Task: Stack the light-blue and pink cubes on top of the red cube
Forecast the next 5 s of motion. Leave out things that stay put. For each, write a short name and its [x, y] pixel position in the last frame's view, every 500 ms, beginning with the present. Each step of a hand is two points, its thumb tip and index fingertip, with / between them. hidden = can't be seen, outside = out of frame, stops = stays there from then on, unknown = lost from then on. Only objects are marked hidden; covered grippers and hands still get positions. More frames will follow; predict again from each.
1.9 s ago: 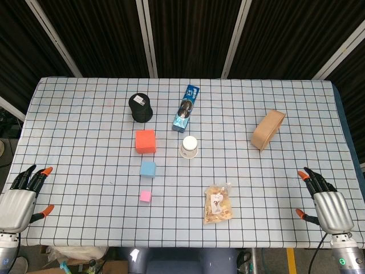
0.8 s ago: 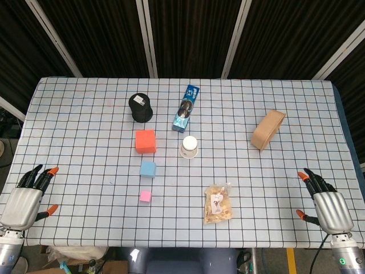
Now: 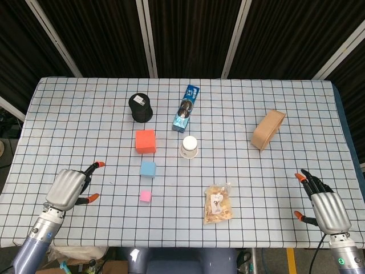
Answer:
light-blue cube: [148, 169] [148, 169] [148, 169] [148, 169] [148, 169] [148, 170] [148, 170] [146, 171] [142, 163] [136, 148] [135, 137]
left robot hand: [98, 195]/[104, 164] [121, 194]/[127, 168] [138, 186]/[143, 161] [143, 177]/[145, 155] [145, 180]/[149, 158] [147, 179]/[151, 160] [146, 179]/[150, 161] [145, 179]/[148, 162] [141, 172]/[143, 154] [136, 157]/[135, 139] [136, 146]/[134, 128]

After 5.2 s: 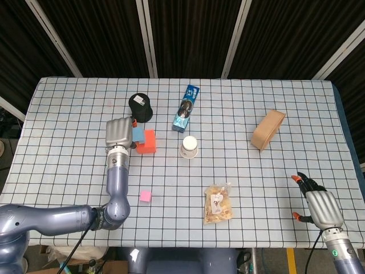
left robot hand: [137, 144]/[136, 126] [139, 143]/[138, 125] [137, 140]/[137, 123] [140, 144]/[139, 126] [143, 144]/[143, 127] [142, 144]/[141, 127] [140, 144]/[140, 126] [141, 145]/[141, 127] [143, 145]/[142, 127] [143, 144]/[142, 125] [144, 147]/[146, 126]

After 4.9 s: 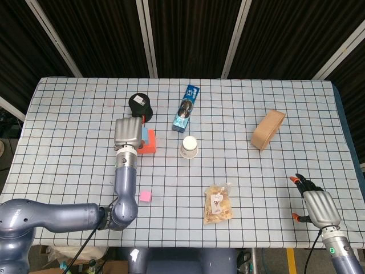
pink cube: [145, 196] [145, 196] [145, 196] [145, 196] [145, 196] [145, 196] [145, 196] [145, 196] [145, 196] [145, 194] [144, 164]
left robot hand: [143, 143]/[144, 122] [149, 167]/[153, 143] [135, 191]/[140, 170] [139, 200]/[143, 183] [142, 203]/[147, 187] [143, 204]/[148, 188] [143, 203]/[147, 188] [144, 203]/[148, 189] [144, 203]/[148, 190] [144, 200]/[147, 187] [143, 171]/[143, 158]

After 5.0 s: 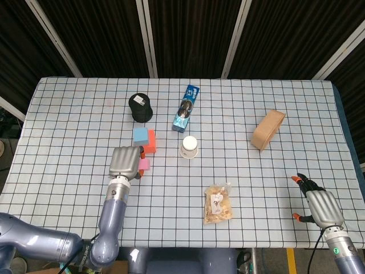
pink cube: [144, 164] [137, 143] [132, 132] [135, 131] [132, 132] [135, 132] [137, 132] stops
left robot hand: [143, 171]/[143, 158] [137, 150]/[136, 136] [132, 139]/[132, 125] [135, 138]/[135, 124] [133, 139]/[133, 126] [136, 139]/[135, 125] [138, 139]/[137, 125] [139, 140]/[138, 126] [139, 140]/[139, 126] [139, 139]/[138, 124] [135, 137]/[134, 118]

